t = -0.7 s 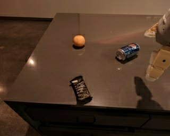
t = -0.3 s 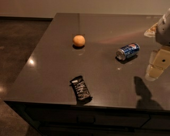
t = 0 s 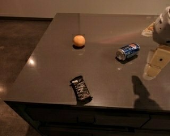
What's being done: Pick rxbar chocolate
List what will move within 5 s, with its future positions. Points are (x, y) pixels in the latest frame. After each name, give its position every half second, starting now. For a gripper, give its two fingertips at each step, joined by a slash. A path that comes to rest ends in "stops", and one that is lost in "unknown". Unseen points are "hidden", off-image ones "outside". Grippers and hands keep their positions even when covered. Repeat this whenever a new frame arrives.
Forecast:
black rxbar chocolate bar: (80, 88) (80, 88) (80, 88) (80, 88) (80, 88) (80, 88) (80, 88) (80, 88) (81, 89) (83, 88) (86, 85)
robot gripper: (142, 34)/(147, 78) (122, 38)/(132, 80) (105, 43)/(120, 84) (91, 49)/(110, 87) (83, 56)/(105, 92) (78, 64)/(101, 96) (75, 70)/(96, 100) (72, 76)/(90, 103) (74, 80)/(86, 101) (77, 80)/(85, 97) (80, 77)/(88, 94)

